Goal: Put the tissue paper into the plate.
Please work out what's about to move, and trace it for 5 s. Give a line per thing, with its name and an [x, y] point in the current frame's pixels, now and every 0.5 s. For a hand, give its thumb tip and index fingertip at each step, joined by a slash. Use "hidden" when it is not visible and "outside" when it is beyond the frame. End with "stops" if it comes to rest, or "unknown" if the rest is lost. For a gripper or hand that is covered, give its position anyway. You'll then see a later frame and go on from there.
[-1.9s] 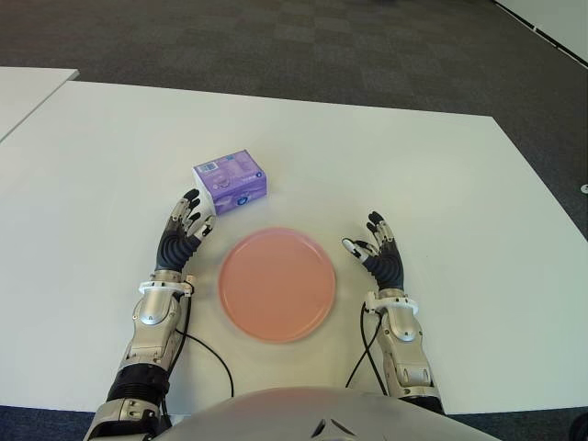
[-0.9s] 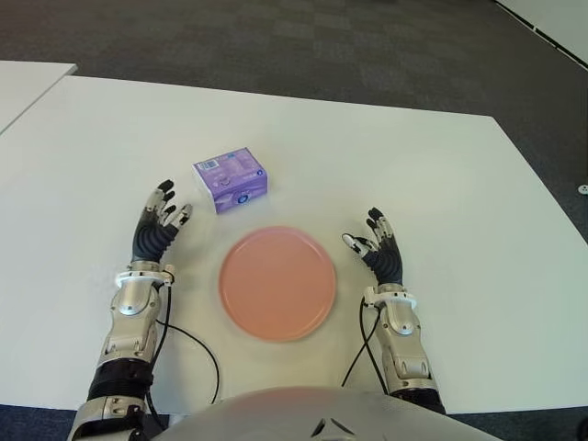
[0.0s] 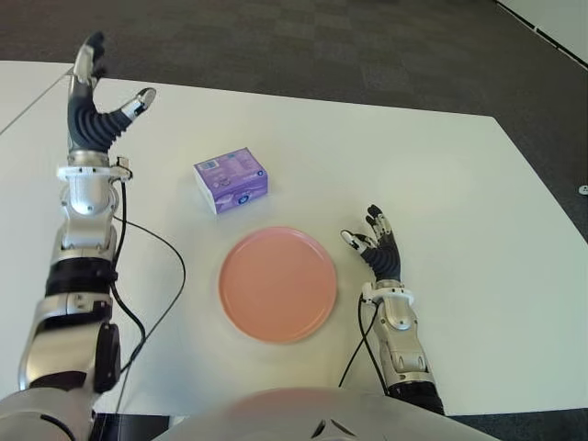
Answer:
left robot hand: [153, 90]/[99, 35] [196, 103]/[158, 42] [236, 131]/[219, 71] [250, 168]/[247, 115] [257, 194]/[264, 147] [249, 194]/[258, 148] [243, 185]/[252, 135] [241, 180]/[249, 128] [242, 180]/[248, 129] [243, 181]/[248, 135] [239, 183]/[247, 150]

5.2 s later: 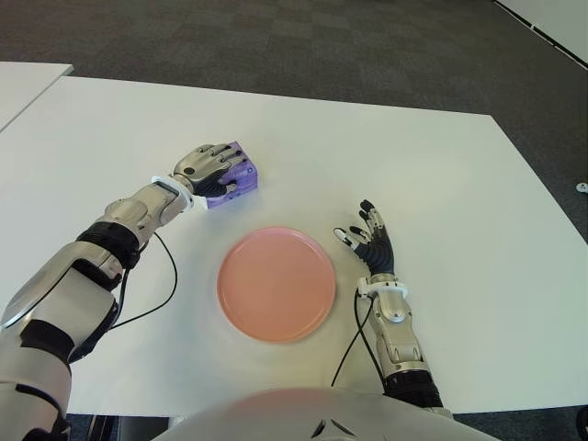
purple tissue pack: [220, 174] [219, 174] [210, 171] [205, 171] [198, 171] [192, 172] [185, 173] [177, 175] [183, 178] [193, 190] [203, 202]
left robot hand: [235, 185]/[246, 160] [233, 185]/[244, 160] [226, 184]/[235, 157] [222, 183]/[229, 157] [217, 183]/[222, 156] [213, 183]/[216, 156] [207, 184]/[207, 156] [200, 184]/[197, 155] [212, 190]/[202, 158] [217, 206]/[212, 170] [223, 221]/[221, 182]

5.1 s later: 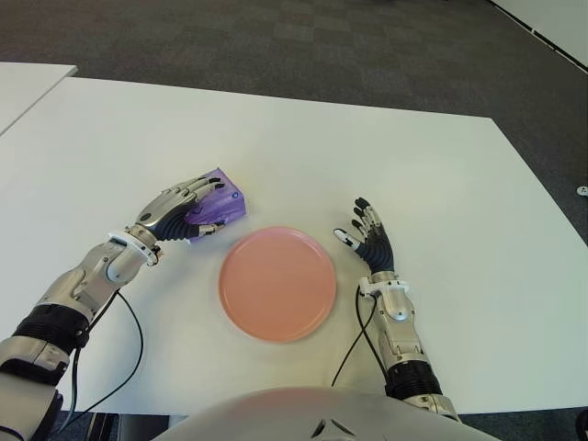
purple tissue pack: [205, 205] [204, 204] [203, 202] [203, 202] [203, 202] [203, 202] [203, 202] [203, 200] [201, 197] [196, 193] [196, 193]
left robot hand: [224, 224]/[223, 185] [222, 226]/[223, 186] [213, 207]/[214, 163] [208, 194]/[206, 146] [208, 190]/[203, 138] [217, 204]/[213, 155] [227, 220]/[223, 176] [229, 224]/[223, 183] [227, 221]/[221, 182] [220, 214]/[214, 173] [216, 204]/[208, 157]

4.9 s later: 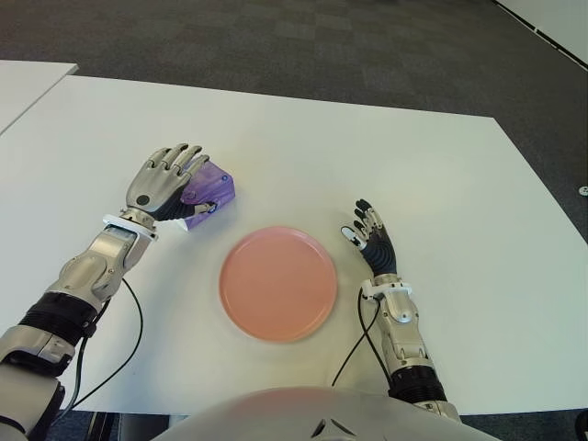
left robot hand: [216, 204]/[209, 158] [216, 205]/[207, 154] [217, 205]/[205, 150] [217, 207]/[203, 150] [215, 214]/[205, 164] [216, 216]/[207, 170] [215, 213]/[205, 167] [215, 208]/[204, 160] [213, 208]/[202, 160] [210, 212]/[199, 165] [211, 215]/[198, 169]

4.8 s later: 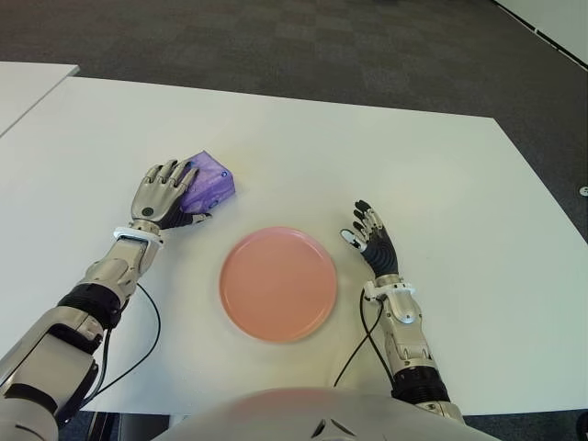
purple tissue pack: [197, 187] [197, 187] [197, 187] [199, 189] [200, 190] [200, 183] [198, 169] [196, 155] [218, 158] [257, 173] [272, 227]
left robot hand: [211, 215]/[198, 169] [211, 215]/[198, 170] [211, 215]/[198, 170] [213, 213]/[199, 173] [214, 212]/[201, 176] [215, 203]/[200, 167] [216, 188]/[198, 151] [217, 173]/[196, 134] [237, 179]/[218, 133] [269, 199]/[256, 142] [279, 254]/[278, 195]

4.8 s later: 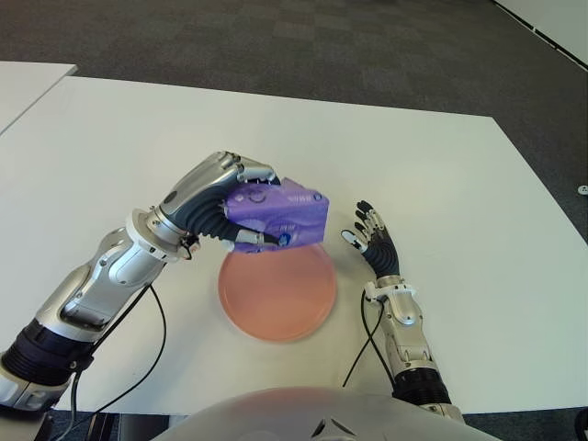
purple tissue pack: [275, 215] [269, 246] [263, 262] [263, 252] [266, 243] [266, 246] [274, 260] [274, 274] [274, 274] [277, 267] [279, 262]
pink round plate: [277, 285] [277, 285] [277, 285] [276, 280] [275, 273] stops
left robot hand: [279, 242]/[278, 182] [278, 271]/[278, 215] [275, 285]/[277, 233] [274, 273]/[275, 227] [277, 265]/[276, 221] [277, 268]/[275, 224] [282, 281]/[282, 234] [279, 297]/[295, 236] [277, 301]/[299, 233] [279, 296]/[295, 230] [278, 291]/[291, 225]

